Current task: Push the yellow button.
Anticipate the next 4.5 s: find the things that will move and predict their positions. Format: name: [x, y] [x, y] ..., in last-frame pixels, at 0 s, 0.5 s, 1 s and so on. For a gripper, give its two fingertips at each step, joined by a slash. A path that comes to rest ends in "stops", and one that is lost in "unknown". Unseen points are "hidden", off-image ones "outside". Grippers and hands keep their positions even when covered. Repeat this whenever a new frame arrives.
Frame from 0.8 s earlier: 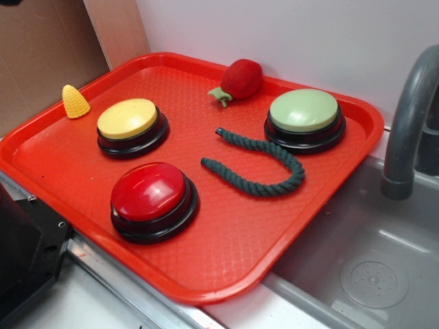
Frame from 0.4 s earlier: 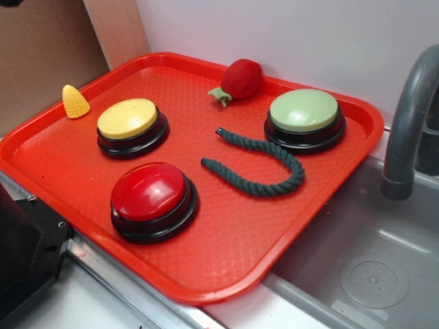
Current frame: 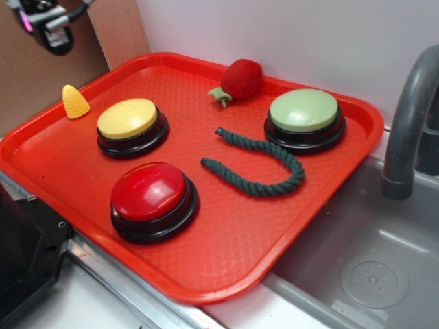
robot's right gripper: [44, 36]/[62, 50] [106, 71]/[122, 93] [120, 91]/[136, 115] [125, 96]/[141, 120] [121, 100]/[137, 124] [113, 90]/[129, 114] [108, 85]/[124, 108] [99, 63]/[117, 84] [95, 53]/[114, 72] [95, 39]/[115, 57]

